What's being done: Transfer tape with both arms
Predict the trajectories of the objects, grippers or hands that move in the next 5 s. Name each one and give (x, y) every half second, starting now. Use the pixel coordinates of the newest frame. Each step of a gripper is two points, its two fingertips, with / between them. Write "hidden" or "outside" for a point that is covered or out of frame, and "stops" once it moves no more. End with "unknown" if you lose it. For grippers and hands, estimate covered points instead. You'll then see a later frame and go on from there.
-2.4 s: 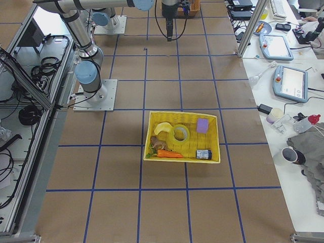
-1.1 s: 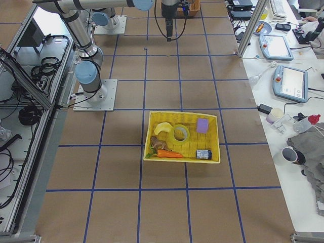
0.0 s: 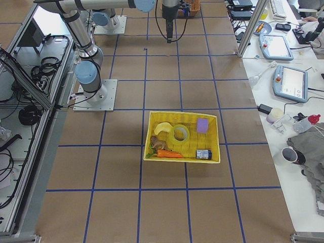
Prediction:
yellow tape roll: (179, 134) (179, 134) (179, 134) (179, 134) (179, 134) (179, 134) (179, 134) (179, 134) (178, 136) (178, 129) (184, 94)
robot's right gripper: (169, 33)/(169, 43) (169, 32)/(169, 42) (168, 32)/(169, 42) (168, 32)/(169, 42) (171, 38)/(172, 48) (176, 61)/(178, 73) (178, 98)/(181, 112) (179, 114)/(182, 129) (177, 122)/(178, 134) (176, 124)/(176, 128) (182, 90)/(183, 93)

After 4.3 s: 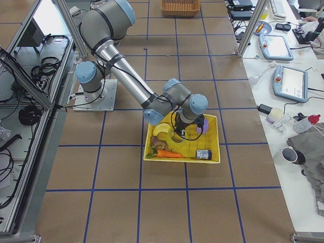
yellow tape roll: (176, 139) (182, 105) (189, 71) (189, 63) (189, 55) (189, 52) (189, 52) (188, 52) (189, 49) (189, 47) (189, 45)
robot's left gripper: outside outside outside outside/(173, 3) (175, 15)/(176, 17) (175, 20)/(179, 21) (176, 25)/(182, 27) (180, 37)/(187, 39) (182, 47)/(189, 49) (185, 48)/(187, 49) (186, 30)/(187, 32)
robot's right gripper: (175, 128)/(175, 131) (179, 104)/(180, 108) (187, 63)/(188, 66) (192, 48)/(192, 50) (191, 46)/(191, 48) (189, 45)/(189, 47) (191, 36)/(192, 45) (192, 41)/(193, 51) (182, 39)/(183, 50) (177, 38)/(177, 47) (174, 34)/(174, 44)

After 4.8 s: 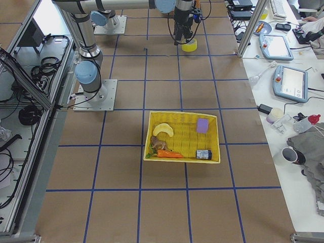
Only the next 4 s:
robot's left gripper: (186, 42)/(187, 43) (184, 15)/(185, 17) outside outside outside/(181, 2) outside outside outside outside

